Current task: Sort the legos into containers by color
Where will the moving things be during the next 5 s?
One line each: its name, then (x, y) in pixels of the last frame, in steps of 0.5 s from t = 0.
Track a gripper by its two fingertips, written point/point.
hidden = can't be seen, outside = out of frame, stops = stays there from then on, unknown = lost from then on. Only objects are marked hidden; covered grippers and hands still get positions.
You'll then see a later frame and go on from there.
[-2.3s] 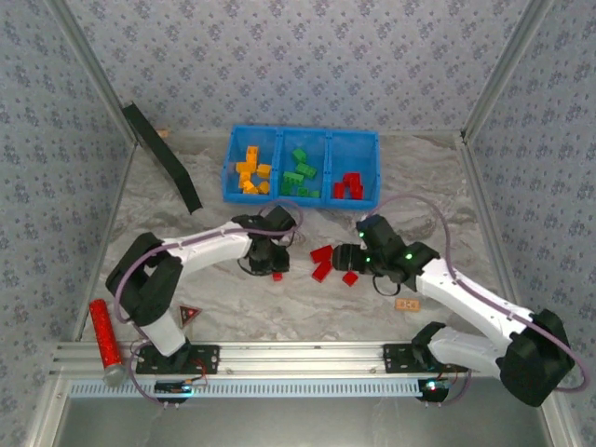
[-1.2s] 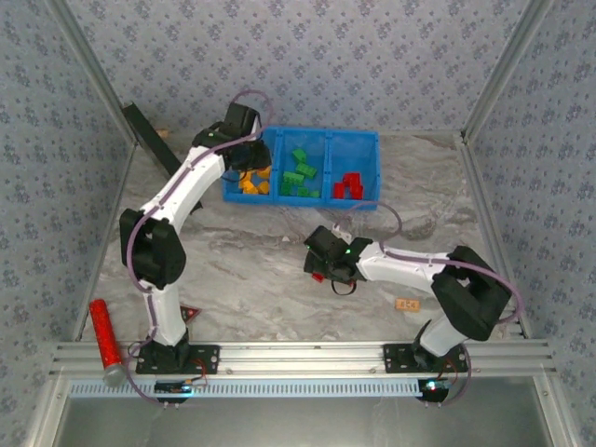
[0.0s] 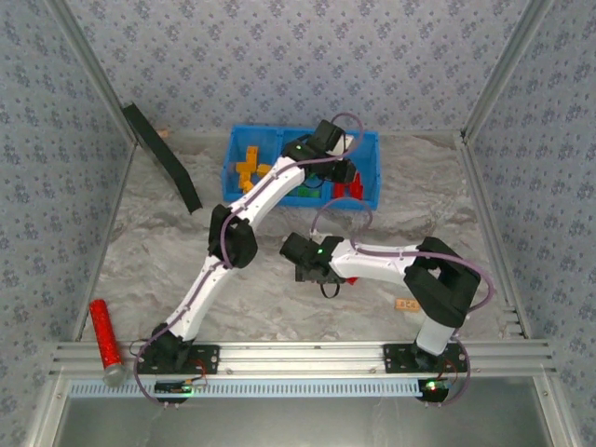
long red lego brick: hidden hidden hidden hidden hidden hidden (350, 168) (345, 167) (341, 167) stops
robot's left gripper: (345, 176)/(350, 177) (349, 182)/(359, 183) (351, 172)/(364, 173) (351, 140)/(364, 143) (286, 134)/(301, 137) (249, 207)/(267, 211) (276, 239)/(295, 253) (298, 242)/(313, 264) (315, 239)/(326, 262) (321, 250)/(327, 264) (322, 257)/(326, 265)
robot's right gripper: (308, 271)/(334, 271) (313, 275)/(340, 273) (312, 275)/(336, 273) (311, 274)/(328, 273) (322, 274)/(331, 273) (353, 228)/(363, 228) (351, 176)/(360, 175) (345, 165)/(353, 164) (342, 166)/(355, 164) (348, 162)/(363, 160) (378, 178)/(399, 180)

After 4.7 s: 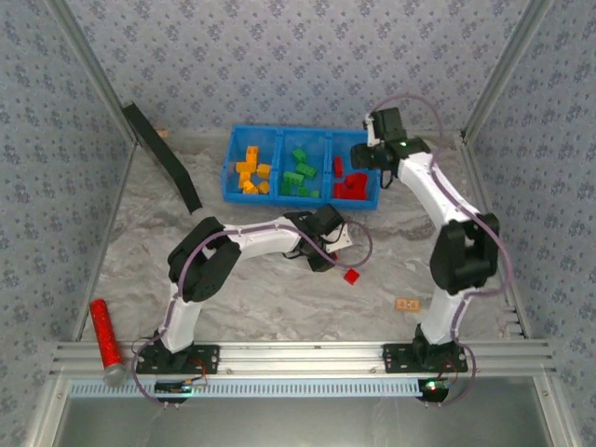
long red lego brick: (325, 254) hidden (337, 210) hidden hidden hidden hidden (355, 188) stops
robot's left gripper: (323, 256)/(327, 264) (320, 259)/(324, 267) (332, 218)/(337, 225) (355, 168)/(363, 173) (355, 175)/(362, 179) (350, 183)/(358, 186) (349, 182)/(360, 188) (355, 177)/(369, 185) (349, 150)/(366, 162) (253, 161)/(275, 173) (215, 182)/(241, 194)
robot's right gripper: (358, 158)/(377, 156) (377, 204)/(398, 208) (371, 249)/(394, 258) (359, 268)/(383, 277) (353, 280)/(377, 290) (352, 281)/(376, 291) (356, 282)/(379, 292) (353, 282)/(377, 292) (347, 282)/(371, 291) (342, 270)/(363, 279) (342, 273)/(356, 277)

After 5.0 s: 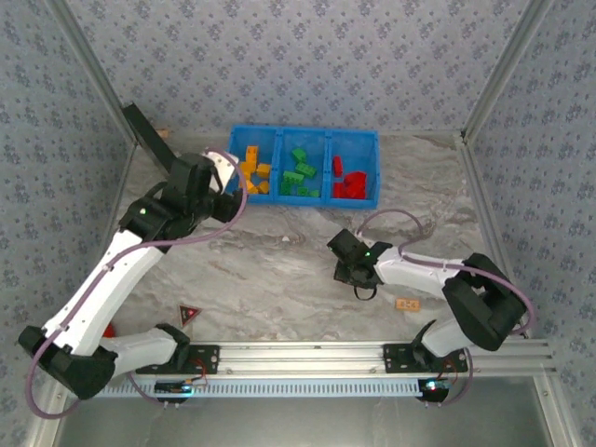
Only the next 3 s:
robot's left gripper: (214, 183)/(240, 195) (192, 225)/(221, 234) (187, 234)/(218, 238) (183, 234)/(215, 236) (158, 215)/(194, 210) (151, 239)/(183, 229) (165, 219)/(196, 214)
robot's right gripper: (342, 273)/(356, 277) (350, 255)/(360, 255) (350, 165)/(358, 164) (347, 160)/(357, 158) (348, 156)/(374, 151) (379, 204)/(414, 201) (395, 222)/(429, 221)

